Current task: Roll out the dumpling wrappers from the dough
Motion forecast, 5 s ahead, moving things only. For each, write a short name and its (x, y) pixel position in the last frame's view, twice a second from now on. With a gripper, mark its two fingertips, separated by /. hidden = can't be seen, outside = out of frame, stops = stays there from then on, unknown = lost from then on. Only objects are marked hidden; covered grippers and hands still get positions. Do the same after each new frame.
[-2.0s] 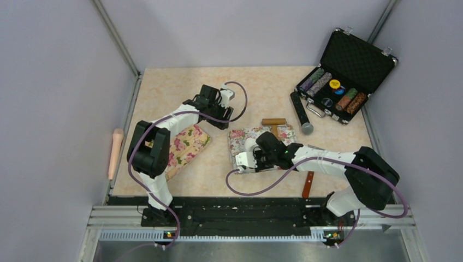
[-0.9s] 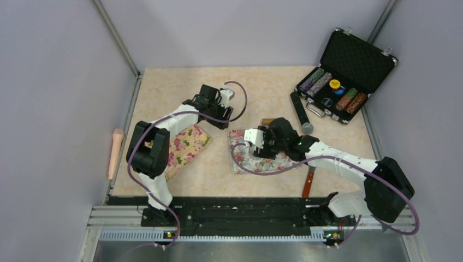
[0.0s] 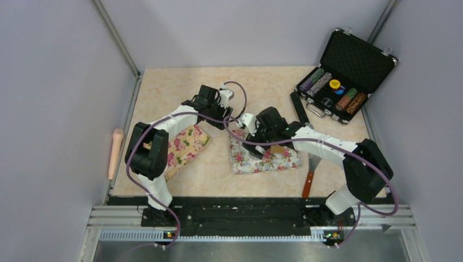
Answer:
robot's right gripper: (251, 153)/(260, 135) (252, 157)/(259, 139) (253, 156)/(259, 143) (253, 157)/(257, 144) (252, 157)/(256, 144) (251, 157)/(255, 144) (251, 156)/(255, 143) (251, 155)/(256, 143) (251, 155)/(258, 143) (259, 161)/(267, 144) (256, 154)/(256, 134)

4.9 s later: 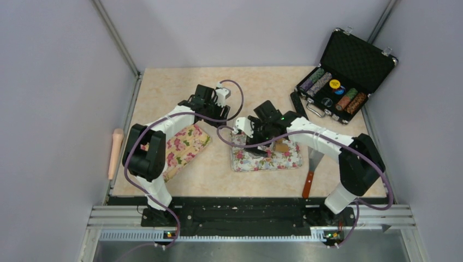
white floral tray: (266, 148) (266, 148) (267, 148) (269, 149) (271, 149) (272, 150) stops
wooden double-ended roller: (280, 134) (280, 134) (280, 134) (283, 135) (286, 136) (287, 137) (289, 138) stops
robot's left gripper: (216, 120)/(226, 125) (216, 120)/(226, 125) (216, 120)/(226, 125) (216, 121)/(226, 126) (216, 121)/(226, 125) (217, 121)/(227, 125) (219, 122)/(229, 127) (225, 125)/(234, 129) (231, 129)/(241, 134) stops
robot's right gripper: (255, 154)/(257, 134) (257, 159)/(250, 140) (257, 160)/(250, 142) (254, 157)/(251, 143) (257, 157)/(259, 143) (257, 153)/(262, 140) (256, 153)/(262, 141) (260, 154)/(266, 142) stops

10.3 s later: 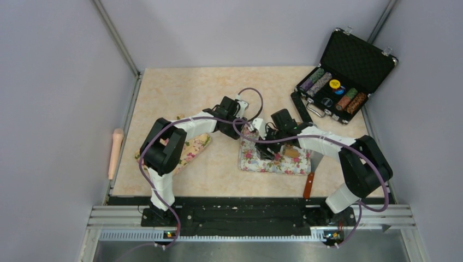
wooden double-ended roller: (292, 139) (292, 139) (292, 139) (292, 139) (292, 140) (293, 140) (293, 140) (293, 140) (293, 140) (292, 140) (283, 134)
flattened white dough: hidden hidden hidden hidden hidden (268, 151) (268, 151) (268, 151) (268, 151) (266, 150) (257, 144)
robot's left gripper: (230, 132)/(239, 137) (230, 132)/(239, 137) (230, 132)/(239, 137) (230, 132)/(239, 137) (230, 132)/(239, 137) (230, 132)/(239, 137) (233, 132)/(242, 138) (234, 131)/(243, 137) (236, 128)/(246, 133) (238, 130)/(248, 136) (232, 125)/(232, 125)
robot's right gripper: (263, 157)/(267, 145) (263, 157)/(267, 145) (264, 158)/(267, 145) (263, 158)/(267, 146) (266, 160)/(270, 148) (267, 161)/(272, 146) (294, 131)/(310, 114) (319, 165)/(334, 149) (316, 175)/(329, 159) (315, 177)/(326, 161) (315, 172)/(326, 157)

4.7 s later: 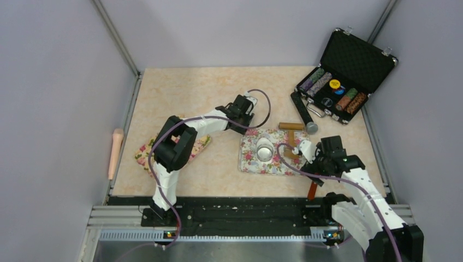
white floral tray: (275, 152) (263, 144) (258, 139) stops
wooden double-ended roller: (291, 139) (278, 131) (271, 125) stops
metal ring cutter: (265, 153) (252, 145) (247, 141) stops
flattened white dough: (264, 148) (252, 141) (247, 137) stops
metal scraper with wooden handle: (317, 174) (317, 174) (321, 174) (323, 174) (323, 174) (323, 176) (326, 172) (325, 154) (304, 137) (288, 134) (285, 138)
robot's left gripper: (238, 128)/(244, 131) (229, 124)/(229, 124) (223, 122)/(224, 122) (223, 124)/(224, 124) (223, 124)/(224, 124) (223, 123)/(224, 124) (222, 123)/(223, 123) (218, 122)/(225, 124) (228, 110)/(240, 117) (251, 107)/(260, 115) (255, 111)/(264, 116)
robot's right gripper: (315, 178)/(326, 161) (315, 172)/(326, 159) (317, 174)/(326, 165) (315, 159)/(318, 154) (314, 160)/(326, 147) (321, 183)/(333, 171) (329, 184)/(333, 180) (328, 166)/(330, 164) (310, 137)/(311, 135) (291, 139)/(292, 136) (289, 143)/(290, 140)

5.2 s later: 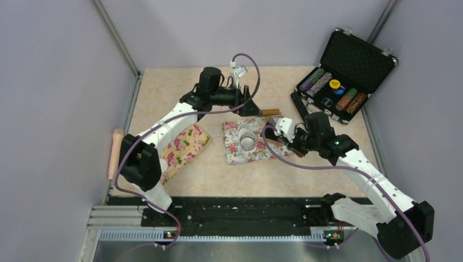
metal scraper with wooden handle: (285, 140) (279, 137) (265, 121) (252, 104) (253, 103) (258, 107) (261, 106) (260, 126) (254, 140) (250, 141) (250, 140)
robot's left gripper: (255, 109)/(263, 113) (261, 122)/(268, 126) (254, 110)/(254, 110) (232, 96)/(232, 96) (237, 102)/(237, 102) (241, 106)/(241, 106) (241, 105)/(241, 106) (206, 93)/(220, 95) (209, 128)/(224, 129) stops
robot's right gripper: (289, 145)/(290, 143) (285, 142)/(286, 140) (283, 139)/(296, 120) (280, 110)/(285, 107) (270, 106)/(267, 105) (269, 100)/(269, 100) (268, 101)/(267, 101) (274, 111)/(275, 109) (251, 147)/(251, 144) (239, 138)/(239, 136) (239, 139)/(239, 137)

